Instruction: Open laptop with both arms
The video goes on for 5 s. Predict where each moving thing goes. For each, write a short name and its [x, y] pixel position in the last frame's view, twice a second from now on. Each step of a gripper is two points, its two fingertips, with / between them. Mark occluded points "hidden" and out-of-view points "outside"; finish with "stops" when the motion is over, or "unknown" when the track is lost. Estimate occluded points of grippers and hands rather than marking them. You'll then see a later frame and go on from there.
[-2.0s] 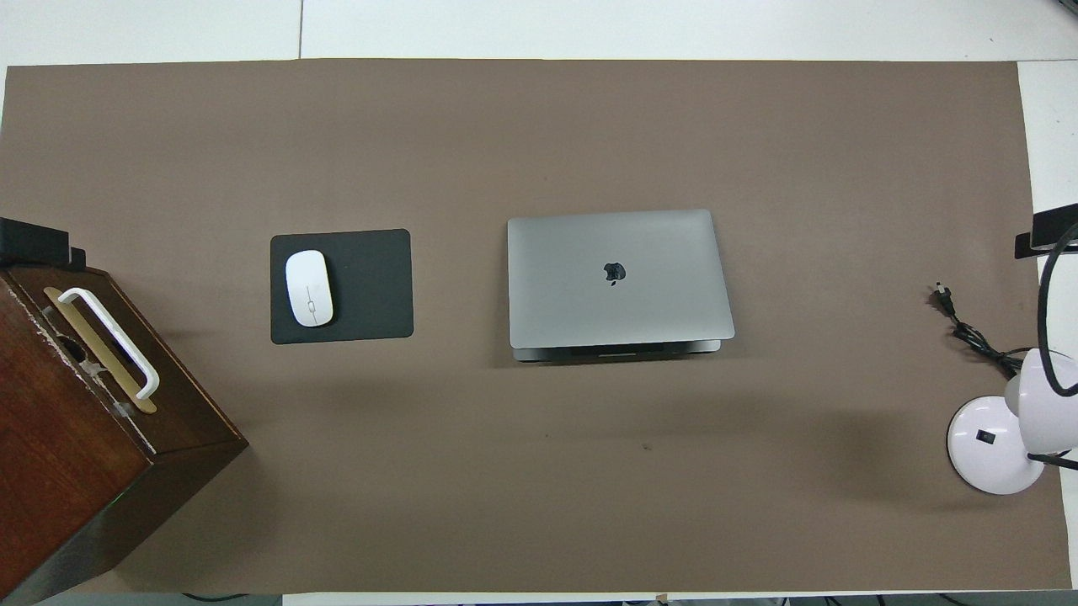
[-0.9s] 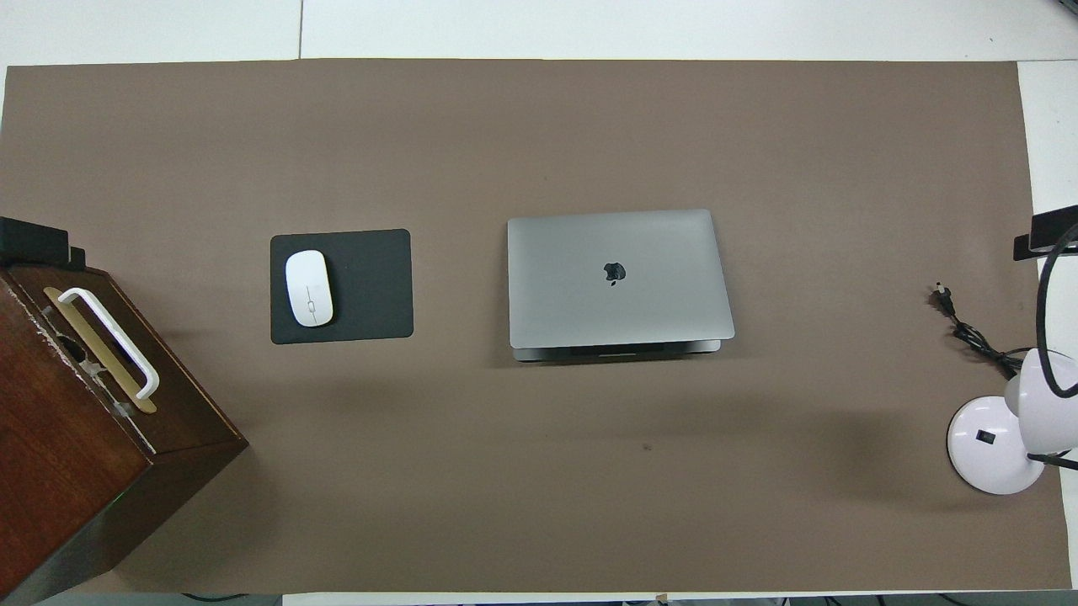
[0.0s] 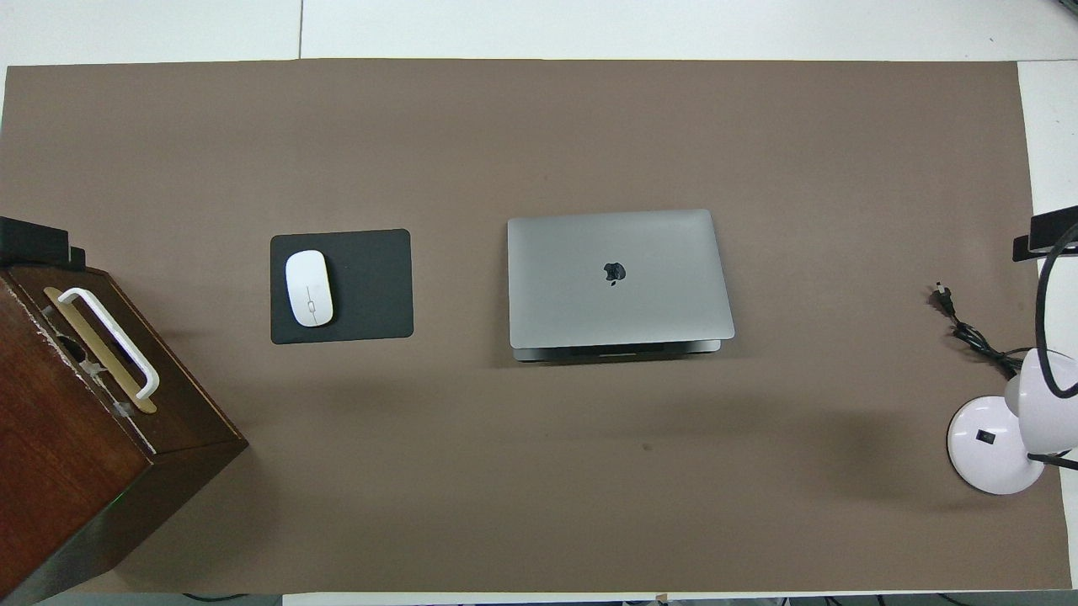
robot's left gripper: [75, 258]/outside [52, 263]/[29, 266] [52, 257]/[51, 257] [147, 258]/[146, 258] [235, 288]/[234, 288] [330, 318]/[330, 318] [389, 340]/[388, 340] [447, 349]/[446, 349] [478, 362]/[478, 361] [494, 370]/[493, 370] [503, 367]/[502, 367]
robot's right gripper: outside/[1024, 250] outside/[1024, 250] outside/[1025, 250] outside/[1028, 248] outside/[1013, 224] [995, 207]/[921, 186] [894, 201]/[840, 172] [787, 223]/[747, 188] [747, 259]/[723, 221] [712, 291]/[690, 254] [691, 319]/[674, 279]

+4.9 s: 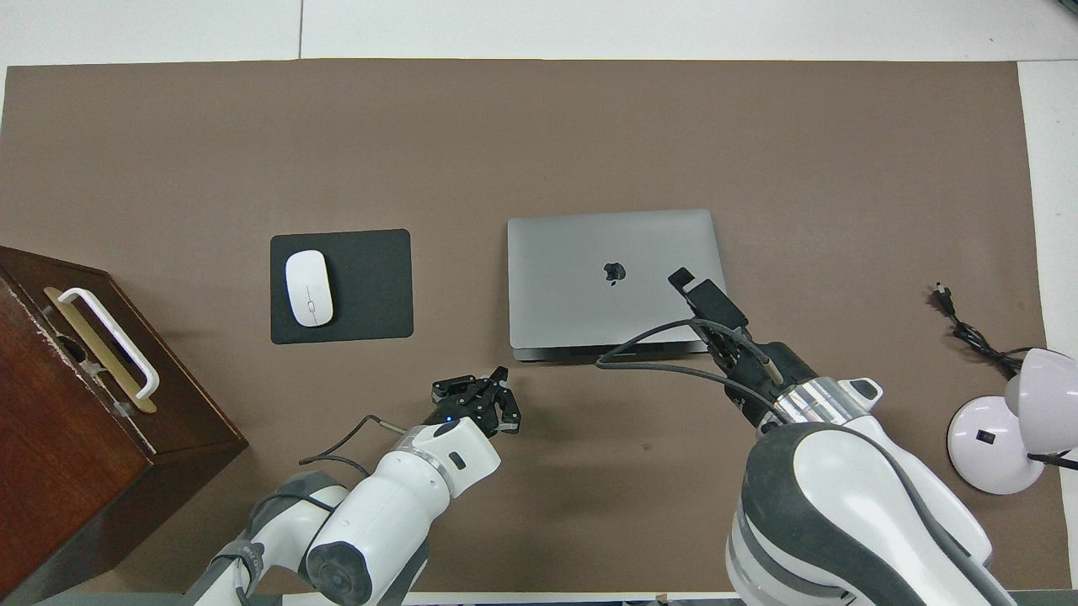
robot's left gripper: [501, 370]/[500, 369] [513, 350]/[512, 349] [517, 341]/[517, 340] [523, 332]/[523, 332] stops
robot's right gripper: [692, 317]/[674, 276] [670, 351]/[650, 310] [660, 369]/[636, 328] [660, 372]/[635, 332] [665, 367]/[639, 327] [672, 353]/[646, 312] [675, 342]/[650, 301] [672, 330]/[644, 290] [674, 300]/[646, 260] [681, 261]/[655, 219] [693, 224]/[669, 179]

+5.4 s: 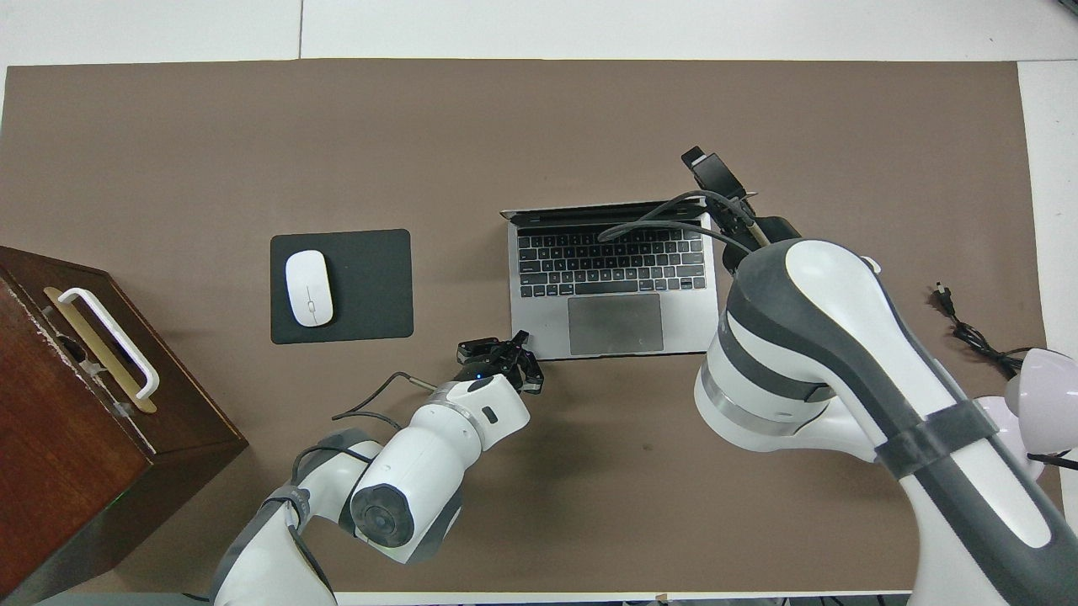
silver laptop: [615, 281] [615, 272] [616, 264] stops
robot's left gripper: [523, 332]/[522, 332] [523, 332]/[522, 332] [523, 332]/[522, 332] [523, 332]/[522, 332] [523, 332]/[522, 332] [521, 331]/[521, 331] [520, 330]/[519, 330] [515, 324]/[514, 324] [516, 317]/[515, 317] [485, 313]/[485, 313] [424, 299]/[423, 299]
robot's right gripper: [711, 201]/[688, 155] [727, 186]/[706, 140] [738, 168]/[717, 122] [743, 162]/[722, 116] [721, 166]/[697, 121] [675, 163]/[644, 121] [646, 111]/[606, 68] outside outside [1072, 1]/[995, 25] outside/[1039, 174]

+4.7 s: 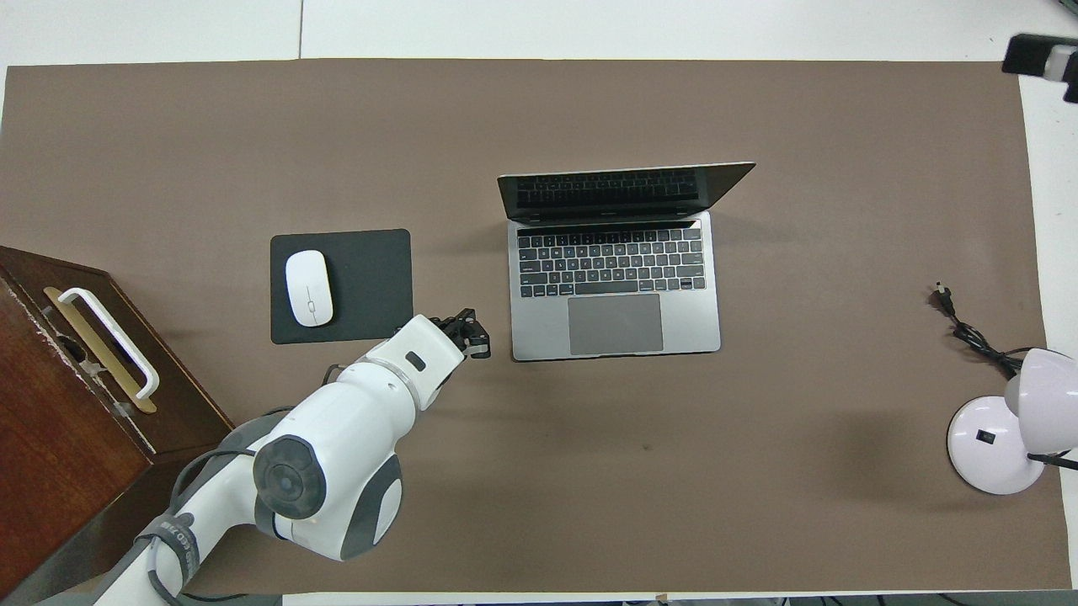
robot's left gripper: [460, 308]/[459, 308] [376, 284]/[375, 284] [231, 285]/[230, 285] [148, 298]/[117, 297] [137, 291]/[52, 291] [68, 271]/outside [60, 269]/outside [67, 275]/outside [63, 276]/outside [56, 277]/outside [56, 277]/outside
robot's right gripper: outside/[1034, 108] outside/[1028, 211] outside/[1026, 296] outside/[998, 320] [1074, 312]/[981, 287] [1072, 278]/[977, 254] [1061, 267]/[967, 245] [1060, 267]/[968, 245] [1062, 265]/[970, 243] [1075, 252]/[978, 230] outside/[986, 225]

